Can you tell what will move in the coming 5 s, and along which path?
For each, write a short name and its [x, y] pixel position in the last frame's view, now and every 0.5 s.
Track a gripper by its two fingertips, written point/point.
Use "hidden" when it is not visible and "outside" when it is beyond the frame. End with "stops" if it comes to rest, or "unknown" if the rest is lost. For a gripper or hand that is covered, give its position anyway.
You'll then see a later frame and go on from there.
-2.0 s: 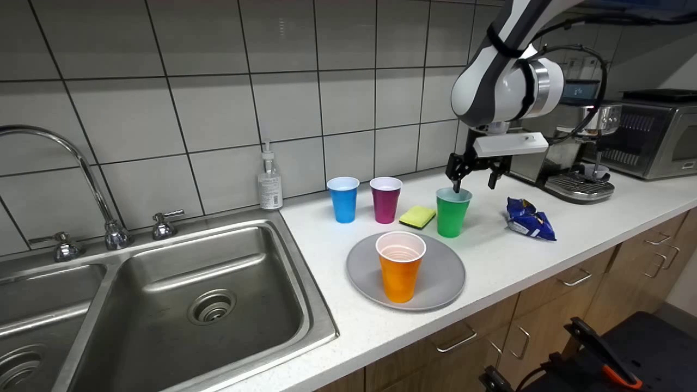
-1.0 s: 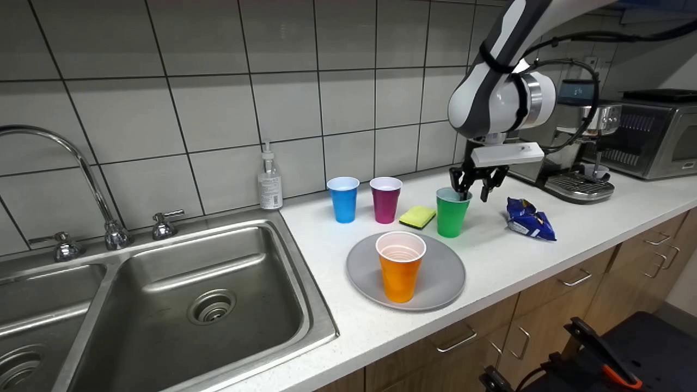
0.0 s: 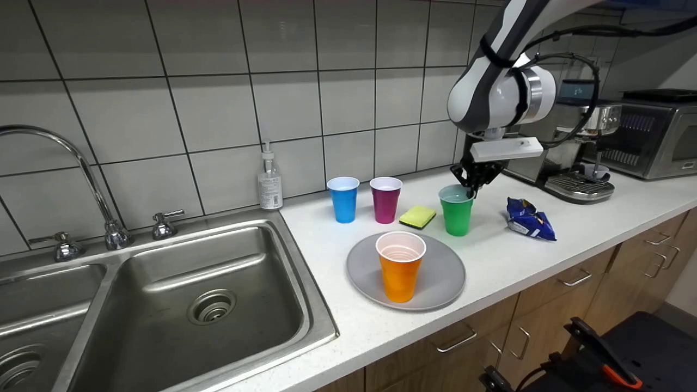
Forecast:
green plastic cup: [456, 209] [466, 203] [471, 204] [463, 217] [454, 229] [448, 238] [446, 244] [444, 248] stops
gripper: [472, 197]/[471, 197] [482, 190]/[480, 190] [489, 189]/[488, 190] [482, 201]/[480, 202] [469, 214]/[467, 214] [465, 223]/[463, 223] [463, 227]/[462, 228] [462, 231]/[460, 231] [457, 232]/[455, 232] [466, 231]/[447, 233] [472, 219]/[439, 222]

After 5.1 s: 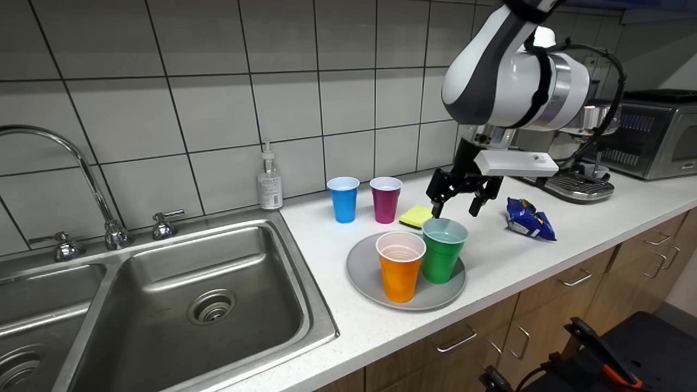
gripper: [471, 214]/[437, 217] [466, 194]/[433, 196] [457, 186]/[426, 188] [457, 186]/[425, 188] [458, 193]/[424, 194] [453, 197]/[418, 196] [445, 196]/[411, 193] [434, 194]/[400, 192] [425, 189]/[393, 186] [420, 190]/[389, 187] [419, 194]/[391, 192]

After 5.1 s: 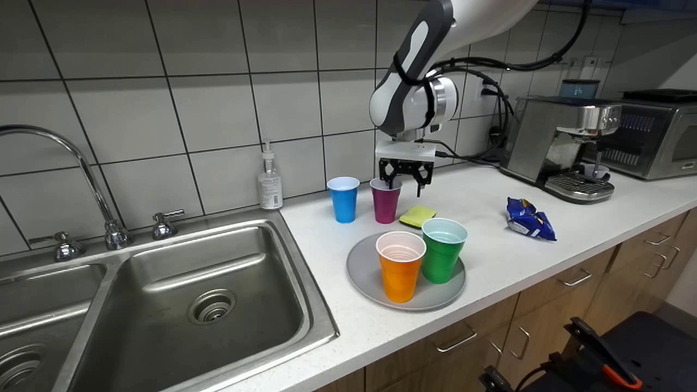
purple plastic cup: [386, 199] [387, 199] [388, 198] [390, 197] [396, 193] [404, 191] [409, 198] [408, 205] [407, 212] [407, 218] [406, 222]
gripper: [418, 195]/[392, 193] [410, 196]/[401, 195] [404, 194]/[403, 193] [405, 191]/[404, 191] [412, 186]/[410, 186] [420, 184]/[418, 184] [429, 190]/[427, 190] [428, 197]/[427, 197] [424, 205]/[423, 205] [424, 212]/[422, 212] [423, 211]/[421, 212]

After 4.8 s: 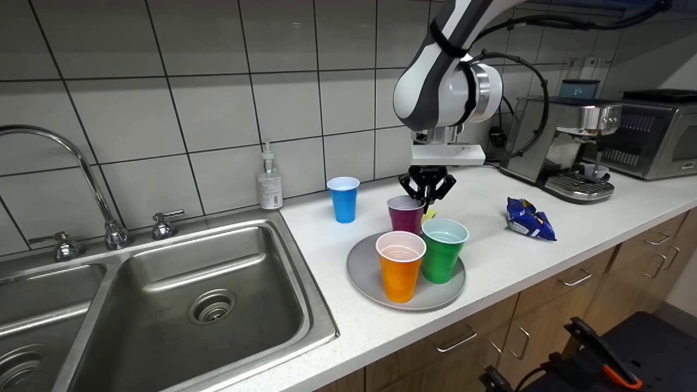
gripper: [424, 212]/[422, 212] [423, 211]/[421, 212] [423, 212]/[421, 212] [427, 211]/[417, 212] [437, 206]/[408, 209] [439, 197]/[406, 200] [429, 190]/[397, 193] [429, 190]/[397, 193] [424, 189]/[392, 193] [406, 186]/[375, 190] [382, 185]/[351, 190]

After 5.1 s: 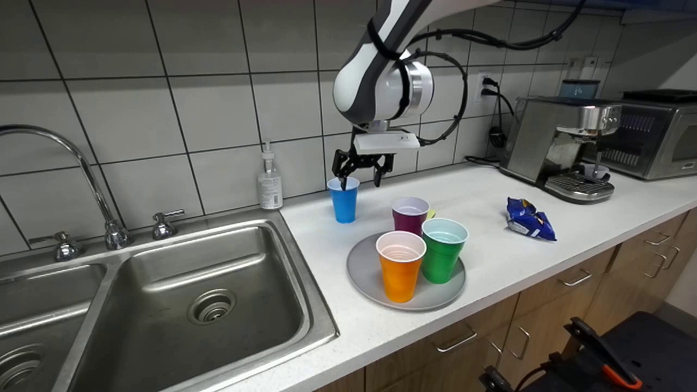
gripper: [375, 185]/[345, 189] [359, 185]/[329, 189] [349, 180]/[320, 184] [339, 184]/[311, 189] [334, 192]/[312, 196] [325, 194]/[320, 194] [325, 187]/[324, 188] [321, 181]/[320, 181] [322, 178]/[321, 179] [333, 183]/[332, 183] [343, 192]/[342, 192]

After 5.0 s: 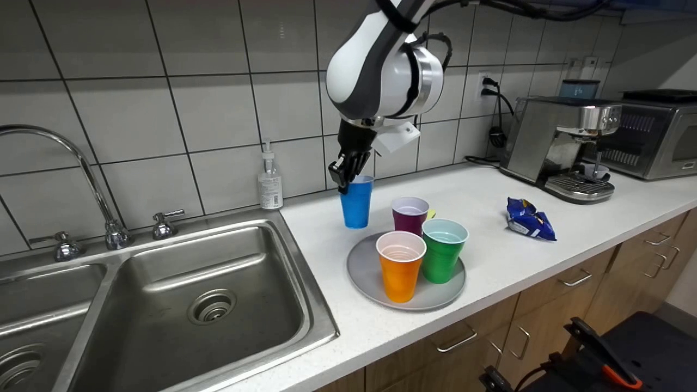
blue plastic cup: [356, 201] [365, 210] [370, 219] [373, 223] [376, 227] [377, 230] [375, 232] stops
gripper: [343, 192]/[342, 192] [352, 202]/[352, 203] [358, 212]/[358, 213] [364, 219]/[364, 220] [366, 222]/[365, 223] [367, 224]/[367, 226] [364, 227]/[363, 228] [361, 228]/[361, 229] [362, 229]/[362, 231] [365, 222]/[357, 238] [364, 214]/[352, 239]

